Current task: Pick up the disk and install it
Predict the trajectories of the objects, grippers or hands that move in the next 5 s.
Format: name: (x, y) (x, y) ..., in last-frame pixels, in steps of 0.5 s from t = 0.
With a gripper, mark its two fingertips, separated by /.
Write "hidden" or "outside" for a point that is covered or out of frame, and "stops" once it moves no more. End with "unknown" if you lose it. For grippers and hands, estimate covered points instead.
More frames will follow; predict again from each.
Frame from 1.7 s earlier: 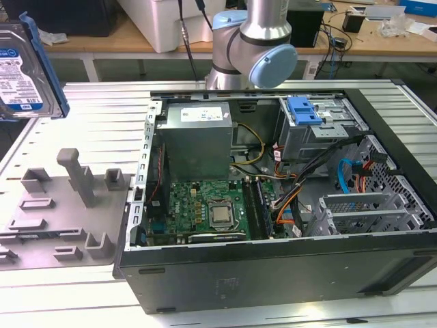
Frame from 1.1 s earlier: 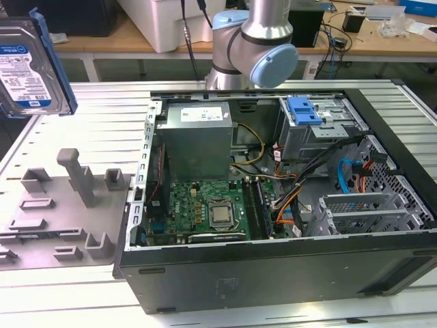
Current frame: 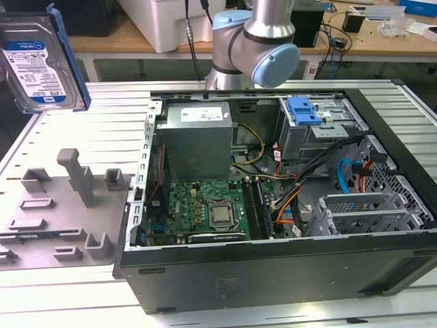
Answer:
hard disk in blue caddy: (41, 64) (48, 62) (57, 61) (66, 59) (87, 58) (101, 56) (106, 56) (104, 57) (104, 58) (109, 58) (121, 58)
gripper: (1, 42)/outside (10, 40)/(2, 48) (19, 38)/(11, 47) (30, 36)/(23, 45) (55, 34)/(49, 43) (66, 33)/(62, 42) (72, 32)/(67, 42) (71, 33)/(66, 43) (71, 34)/(66, 44) (73, 34)/(68, 44) (86, 34)/(82, 44)

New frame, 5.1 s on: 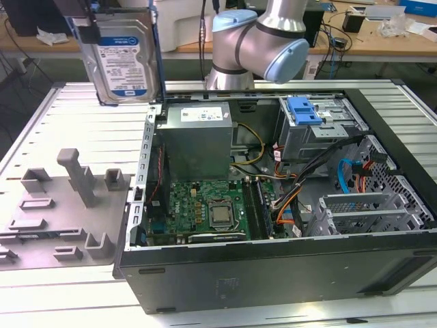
hard disk in blue caddy: (124, 58) (139, 58) (154, 58) (170, 59) (182, 59) (188, 59) (194, 59) (196, 59) (199, 59) (207, 60) (211, 63)
gripper: (90, 34)/(87, 44) (109, 34)/(107, 44) (131, 35)/(129, 44) (147, 35)/(146, 44) (157, 35)/(156, 44) (167, 35)/(167, 44) (168, 35)/(167, 45) (170, 35)/(170, 45) (174, 35)/(174, 45) (181, 36)/(181, 45) (186, 39)/(186, 49)

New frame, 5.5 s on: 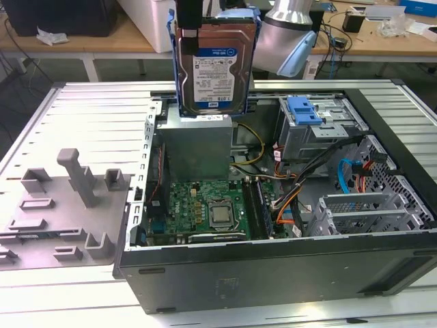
hard disk in blue caddy: (214, 68) (217, 71) (221, 74) (229, 79) (238, 83) (246, 85) (253, 88) (263, 91) (273, 96) (281, 102) (291, 109)
gripper: (187, 43)/(188, 54) (191, 47)/(192, 57) (196, 50)/(197, 61) (203, 54)/(205, 65) (211, 57)/(213, 68) (219, 59)/(221, 71) (227, 61)/(230, 72) (238, 64)/(242, 75) (247, 68)/(251, 81) (253, 73)/(258, 86) (263, 80)/(269, 94)

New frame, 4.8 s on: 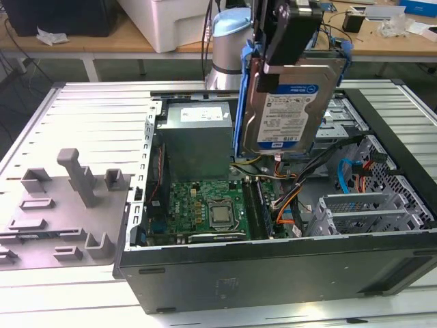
hard disk in blue caddy: (286, 106) (298, 113) (311, 121) (319, 126) (319, 126) (320, 126) (320, 126) (320, 126) (320, 126) (320, 126) (323, 126)
gripper: (258, 77)/(263, 90) (270, 84)/(276, 98) (285, 92)/(292, 107) (292, 96)/(299, 111) (292, 96)/(300, 111) (292, 96)/(300, 111) (293, 96)/(300, 111) (293, 96)/(300, 111) (293, 96)/(300, 111) (293, 96)/(301, 111) (296, 96)/(304, 111)

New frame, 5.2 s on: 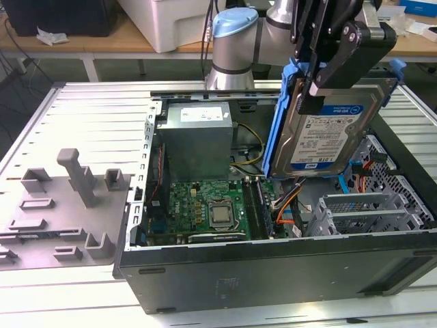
hard disk in blue caddy: (324, 126) (329, 127) (333, 127) (337, 128) (346, 129) (356, 130) (366, 130) (374, 131) (382, 131) (389, 132) (397, 132)
gripper: (299, 96)/(307, 111) (309, 97)/(318, 113) (311, 98)/(320, 114) (311, 98)/(320, 114) (315, 99)/(325, 114) (324, 99)/(334, 115) (341, 99)/(351, 115) (360, 100)/(372, 116) (371, 100)/(384, 116) (379, 101)/(393, 117) (380, 101)/(393, 117)

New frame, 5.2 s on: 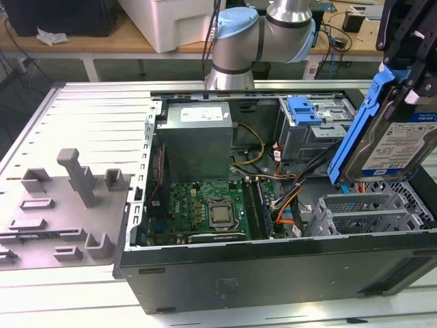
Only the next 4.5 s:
hard disk in blue caddy: (400, 133) (400, 134) (401, 135) (402, 136) (403, 137) (403, 139) (403, 141) (404, 143) (403, 145) (403, 147)
gripper: (380, 101)/(393, 117) (379, 102)/(393, 118) (380, 103)/(393, 119) (380, 104)/(394, 121) (381, 106)/(395, 122) (381, 108)/(395, 125) (382, 110)/(396, 127) (381, 113)/(395, 129) (381, 115)/(395, 132) (381, 117)/(394, 134)

